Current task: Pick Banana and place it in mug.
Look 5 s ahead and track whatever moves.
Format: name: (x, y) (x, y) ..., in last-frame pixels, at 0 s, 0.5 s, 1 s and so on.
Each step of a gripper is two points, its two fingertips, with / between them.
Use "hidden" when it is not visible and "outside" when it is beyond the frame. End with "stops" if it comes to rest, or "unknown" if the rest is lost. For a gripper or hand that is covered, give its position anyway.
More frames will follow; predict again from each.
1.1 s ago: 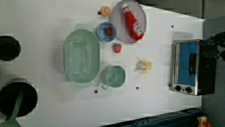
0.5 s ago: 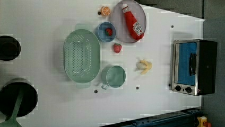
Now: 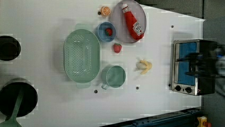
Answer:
peeled toy banana: (144, 66) (144, 66) (144, 67) (146, 68) (158, 65) (180, 65) (174, 67) (139, 77) (122, 74) (120, 78) (113, 78)
black robot gripper: (176, 60)/(185, 73) (156, 64)/(165, 74) (137, 69)/(146, 75) (140, 69)/(147, 73) (153, 67)/(159, 71) (174, 67)/(181, 72) (166, 70)/(174, 75) (131, 80)/(138, 85) (116, 75)/(122, 81) (115, 74)/(124, 83) (128, 68)/(139, 80)

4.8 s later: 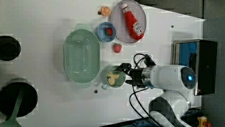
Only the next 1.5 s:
black robot gripper: (114, 71)/(125, 81) (149, 63)/(159, 78) (204, 57)/(209, 74) (215, 62)/(223, 78)

